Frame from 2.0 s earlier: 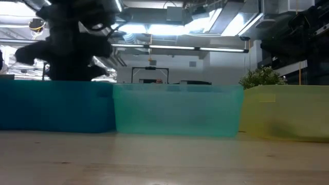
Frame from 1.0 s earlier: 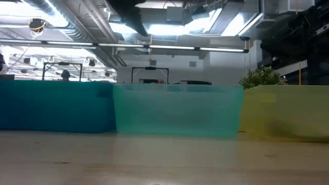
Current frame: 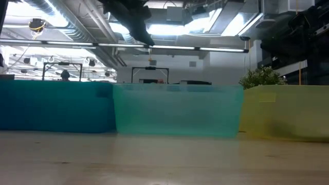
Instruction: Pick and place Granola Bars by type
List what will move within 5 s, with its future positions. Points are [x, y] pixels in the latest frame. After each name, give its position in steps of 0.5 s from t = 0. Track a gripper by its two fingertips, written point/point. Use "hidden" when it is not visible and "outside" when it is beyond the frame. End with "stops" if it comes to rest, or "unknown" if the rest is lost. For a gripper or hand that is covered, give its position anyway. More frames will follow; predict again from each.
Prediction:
robot's left gripper: [153, 46]/[153, 45] [144, 1]/[144, 1] outside outside outside outside stops
robot's right gripper: [264, 41]/[263, 42] [261, 42]/[260, 44] [260, 42]/[259, 43] [253, 24]/[252, 36] [247, 69]/[246, 72] [246, 99]/[244, 99] [243, 110]/[240, 110] [241, 116]/[238, 117] [240, 116]/[239, 117] [244, 115]/[244, 115] [231, 89]/[231, 89]

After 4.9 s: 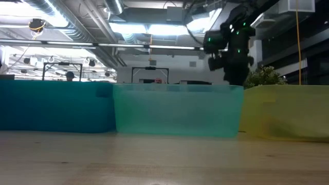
robot's right gripper: [235, 98]/[235, 98] [218, 47]/[218, 47] outside outside outside outside outside outside outside outside outside

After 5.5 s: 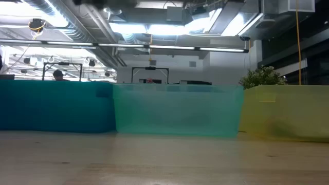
wrapped granola bar: [116, 3] [85, 60] hidden hidden hidden hidden hidden hidden hidden hidden hidden
robot's left gripper: [102, 8]/[102, 5] [77, 68]/[77, 66] [65, 95]/[65, 94] [66, 92]/[67, 85] outside [100, 15]/[100, 15] [87, 31]/[87, 31] [87, 51]/[87, 51] [90, 67]/[90, 67] stops
robot's right gripper: outside [243, 6]/[243, 6] [249, 33]/[249, 34] [248, 40]/[248, 40] [246, 42]/[246, 42] [244, 46]/[244, 46] [244, 49]/[244, 50] [245, 54]/[245, 55] [245, 58]/[245, 58] [245, 58]/[245, 58] [253, 44]/[253, 45]

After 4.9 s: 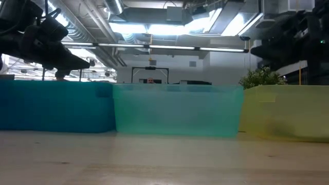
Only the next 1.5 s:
robot's right gripper: [252, 48]/[252, 49] [258, 31]/[257, 32] stops

